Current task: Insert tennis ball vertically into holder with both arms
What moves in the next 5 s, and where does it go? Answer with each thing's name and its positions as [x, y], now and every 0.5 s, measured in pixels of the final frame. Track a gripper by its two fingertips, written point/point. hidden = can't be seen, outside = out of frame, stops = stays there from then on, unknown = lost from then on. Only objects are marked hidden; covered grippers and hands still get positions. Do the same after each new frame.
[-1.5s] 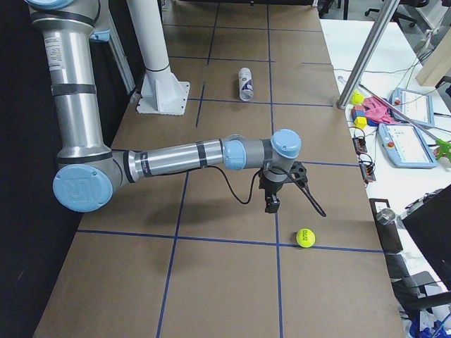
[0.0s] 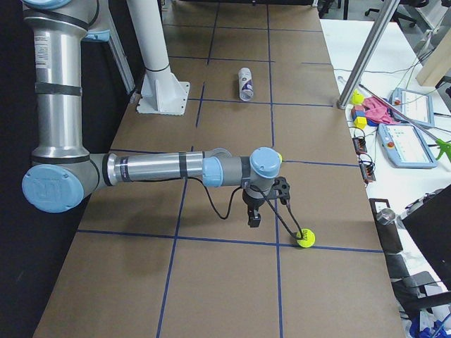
robot's left gripper: outside/[257, 5] [265, 8]/[262, 12] [265, 40]/[256, 42] [262, 58]/[249, 58] [261, 67]/[246, 68] [258, 72]/[242, 74] [255, 79]/[240, 81] [257, 86]/[242, 87] [257, 89]/[242, 90] [256, 90]/[241, 92] [256, 93]/[242, 94]
robot's right gripper: [247, 200]/[250, 222] [246, 194]/[250, 217] [248, 191]/[253, 214] [248, 190]/[254, 212] stops

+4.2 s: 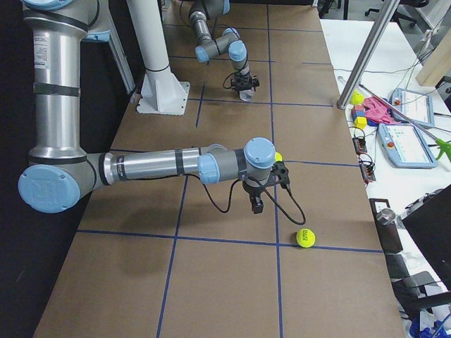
clear tennis ball can: [245, 84] [246, 84] [246, 84] [247, 83] [248, 80] [249, 77] [249, 76] [249, 77] [249, 79] [248, 81] [247, 82]
robot's left gripper: [256, 89]/[241, 91] [256, 91]/[241, 93] [256, 93]/[242, 95] [258, 90]/[247, 92] [261, 83]/[249, 86] [263, 75]/[251, 77] [261, 71]/[249, 72] [261, 71]/[249, 72] [262, 70]/[249, 71] [259, 71]/[247, 72] [257, 72]/[245, 73]
robot's right gripper: [249, 186]/[255, 209] [249, 187]/[255, 209] [249, 186]/[255, 209] [249, 186]/[255, 208] [254, 179]/[258, 200] [267, 164]/[269, 185] [282, 146]/[282, 165] [286, 139]/[285, 158] [284, 139]/[283, 157] [281, 139]/[279, 154] [274, 146]/[273, 160]

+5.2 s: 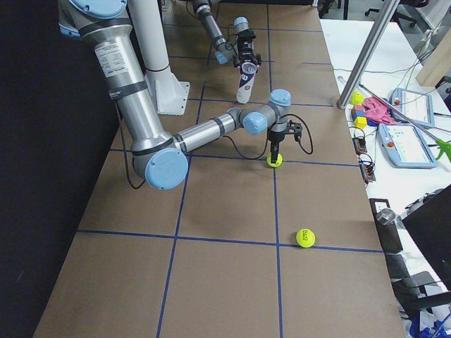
yellow tennis ball: [274, 160] [274, 160] [274, 160] [274, 138] [275, 105] [270, 77] [254, 65] [248, 62] [246, 67] [240, 94] [239, 99]
robot's right gripper: [273, 148]/[273, 162] [275, 151]/[275, 165] [272, 153]/[272, 166] [275, 152]/[275, 161] [277, 108]/[275, 118] [269, 69]/[265, 80] [250, 59]/[247, 69] [246, 59]/[242, 68] [248, 59]/[244, 70] [248, 56]/[243, 70] [259, 72]/[253, 86]

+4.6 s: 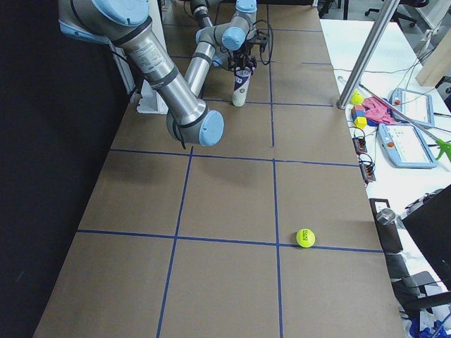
yellow tennis ball: [305, 238] [305, 238] [305, 238] [305, 238] [305, 238] [305, 238] [305, 238] [307, 239] [311, 210] [306, 159] [268, 101]
robot's right gripper: [248, 56]/[243, 70] [261, 77]/[255, 91] [284, 153]/[285, 170] [301, 209]/[307, 230] [297, 223]/[303, 244] [297, 228]/[304, 248] [297, 231]/[305, 251] [299, 232]/[308, 251] [311, 219]/[317, 232] [300, 148]/[303, 159] [259, 84]/[256, 94]

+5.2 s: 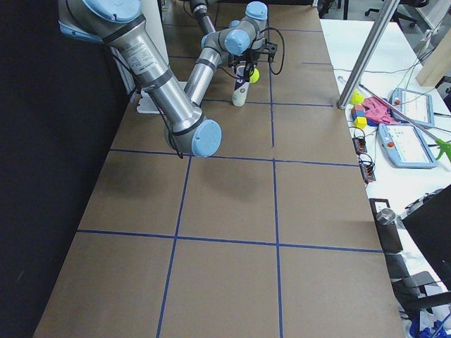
yellow tennis ball: [251, 75] [249, 68] [247, 62] [245, 72] [242, 82] [240, 89] stops
robot's left gripper: [255, 71]/[238, 72] [254, 71]/[238, 72] [255, 71]/[238, 72] [254, 70]/[238, 71] [253, 64]/[237, 65] [264, 56]/[249, 59] [284, 48]/[271, 53] [294, 33]/[287, 41] [294, 15]/[290, 23] [287, 0]/[285, 7] outside/[274, 6]
robot's right gripper: [250, 71]/[247, 81] [247, 60]/[243, 69] [247, 59]/[243, 68] [248, 55]/[243, 67] [264, 63]/[258, 76] [279, 96]/[275, 111] [292, 131]/[294, 148] [301, 161]/[305, 181] [301, 200]/[310, 222] [300, 212]/[308, 235] [292, 216]/[299, 240]

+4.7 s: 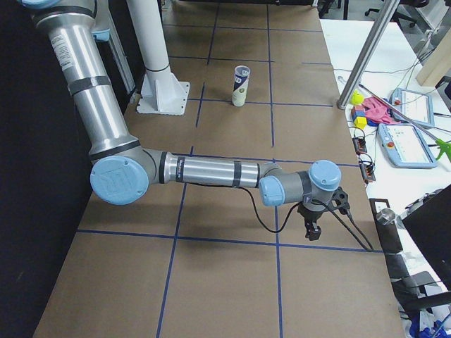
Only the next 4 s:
robot's left gripper: outside/[281, 5] outside/[269, 6] outside/[263, 2] outside outside outside outside outside outside
robot's right gripper: [300, 213]/[308, 236] [280, 221]/[285, 246] [261, 230]/[265, 254] [264, 226]/[268, 250] [272, 213]/[276, 238] [262, 210]/[268, 234] [256, 217]/[261, 241] stops

